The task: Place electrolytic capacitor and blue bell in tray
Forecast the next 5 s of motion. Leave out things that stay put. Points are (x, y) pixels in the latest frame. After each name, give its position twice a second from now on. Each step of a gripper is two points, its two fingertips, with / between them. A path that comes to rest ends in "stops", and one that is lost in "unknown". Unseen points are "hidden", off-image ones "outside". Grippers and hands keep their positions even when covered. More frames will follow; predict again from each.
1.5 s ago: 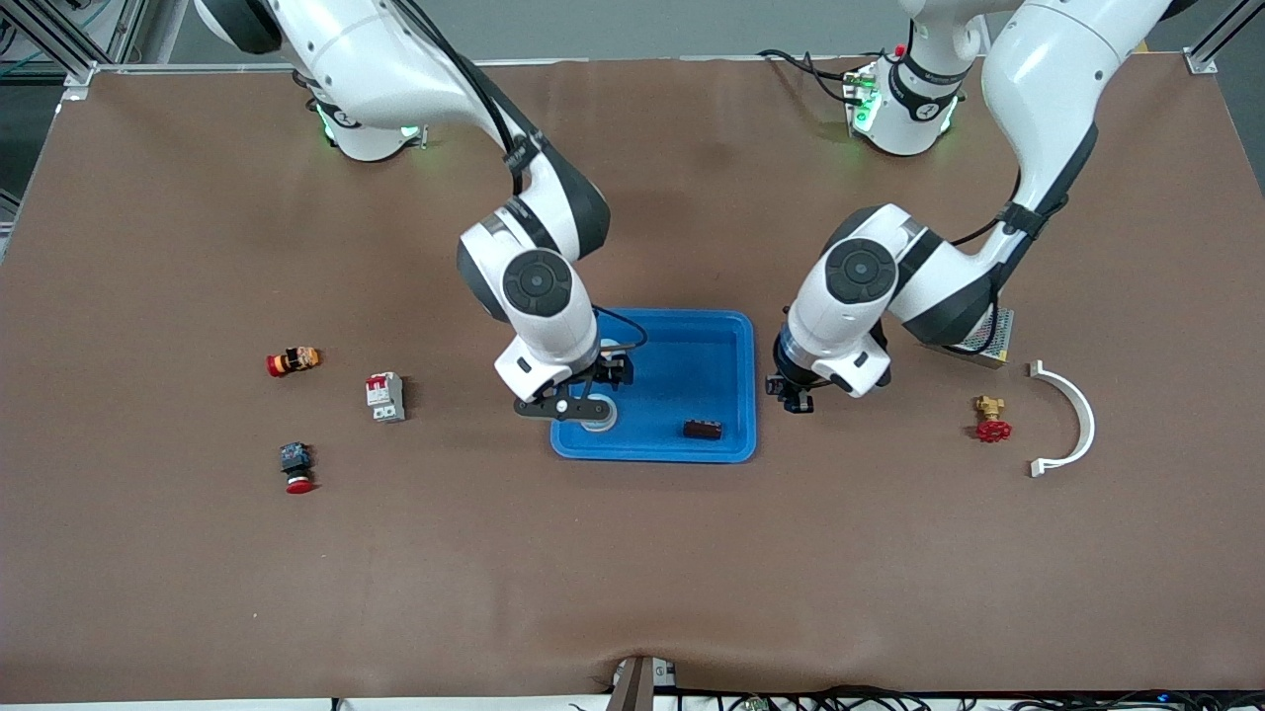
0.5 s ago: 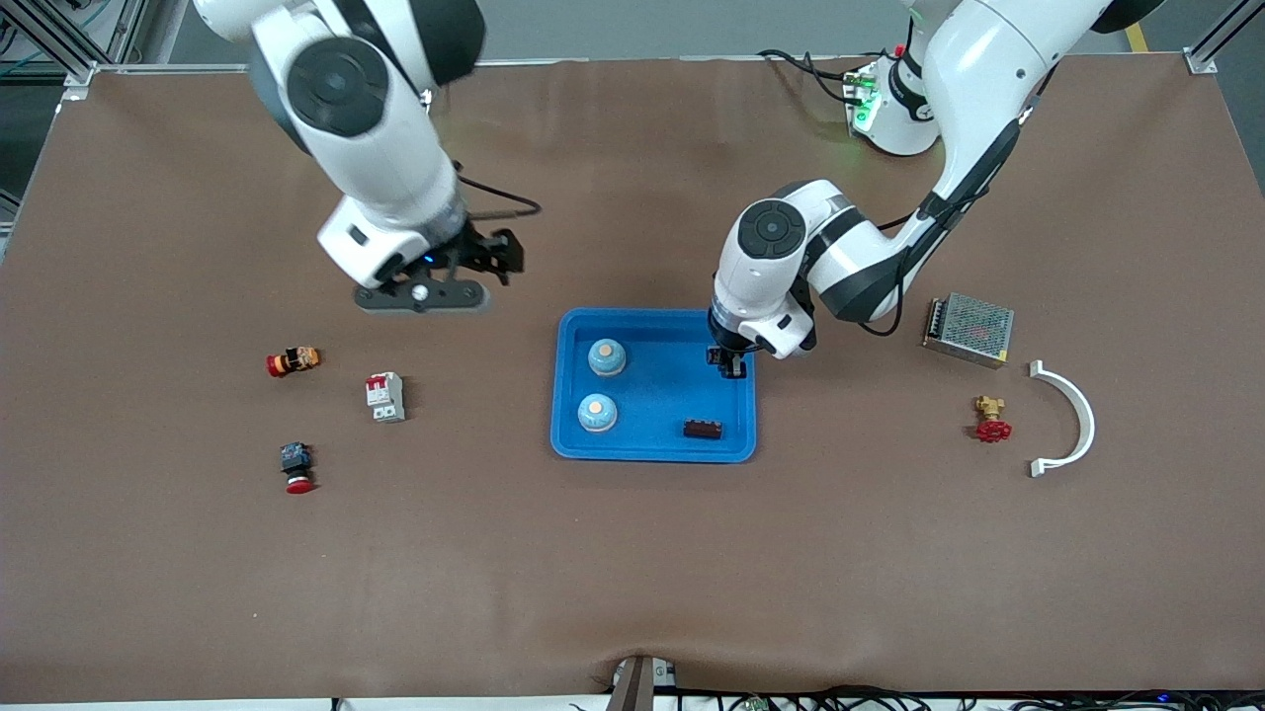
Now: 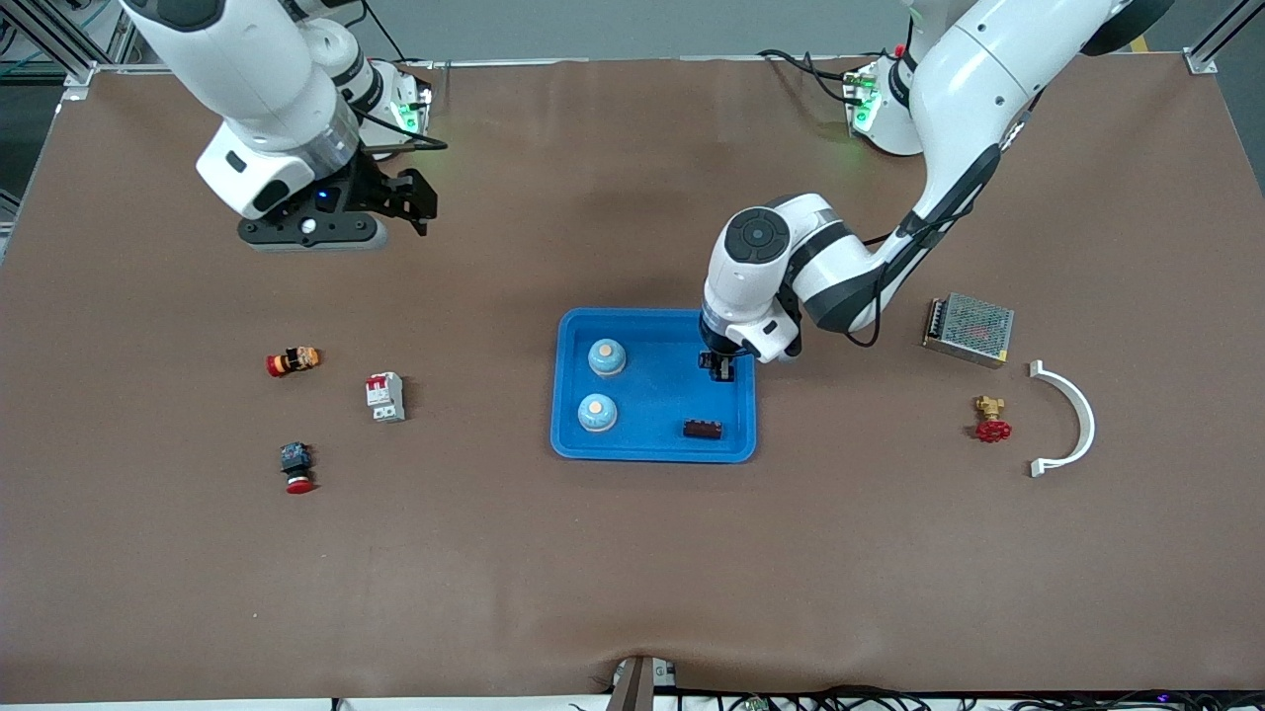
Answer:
robot's left gripper: (714, 373)/(714, 354) (714, 377)/(714, 359) (717, 381)/(717, 364) (716, 384)/(717, 367) (717, 386)/(719, 369) (717, 393)/(719, 365) (717, 400)/(721, 355) (735, 421)/(737, 374) (772, 445)/(775, 397) (819, 463)/(828, 414) (902, 492)/(922, 445)
robot's right gripper: (347, 231)/(422, 228) (263, 227)/(340, 221) (202, 231)/(280, 225) (115, 234)/(194, 226) (99, 232)/(179, 225) (67, 226)/(148, 222) (51, 225)/(132, 223) stops

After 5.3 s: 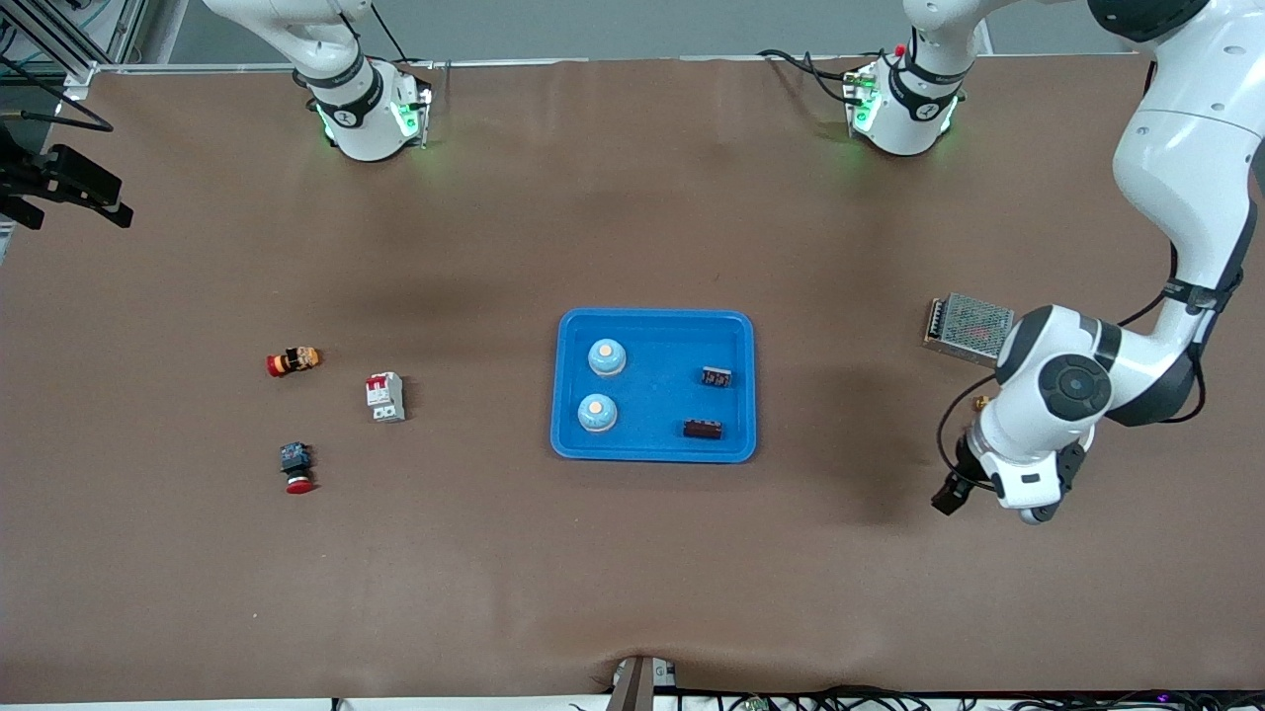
robot's left gripper: (940, 502)/(966, 458) (986, 519)/(1016, 480) (985, 534)/(1016, 495) (1017, 527)/(1054, 490) (1049, 461)/(1096, 421) (1072, 389)/(1127, 346) (1075, 318)/(1143, 283) (1077, 242)/(1160, 224) (1076, 253)/(1160, 252) (1089, 276)/(1174, 277) (1078, 284)/(1168, 285)
robot's right gripper: (46, 223)/(128, 221) (46, 223)/(128, 221) (46, 223)/(129, 221) (46, 223)/(129, 221) (46, 223)/(128, 221) (48, 222)/(130, 219) (33, 204)/(119, 201) (33, 198)/(118, 196) (34, 200)/(119, 198) (37, 205)/(123, 202) (46, 232)/(133, 227)

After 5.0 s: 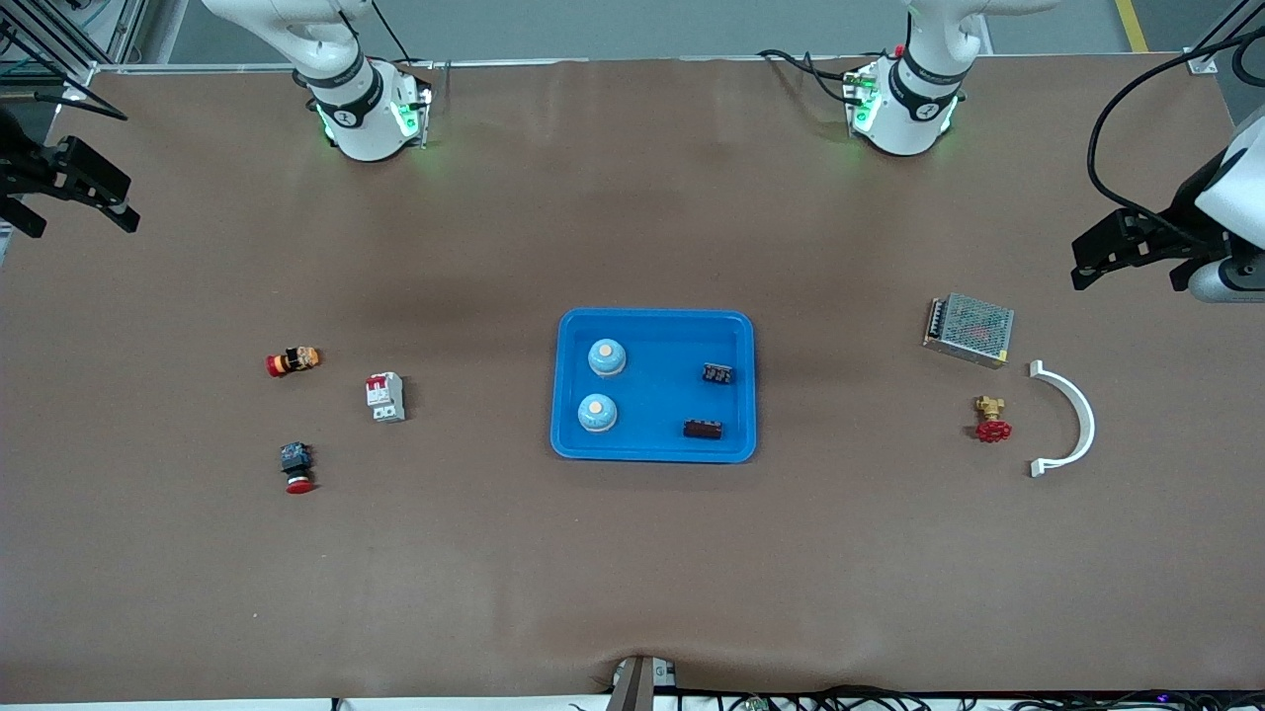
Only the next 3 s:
robot's right gripper: (47, 231)/(134, 226) (32, 238)/(120, 233) (32, 244)/(120, 239) stops

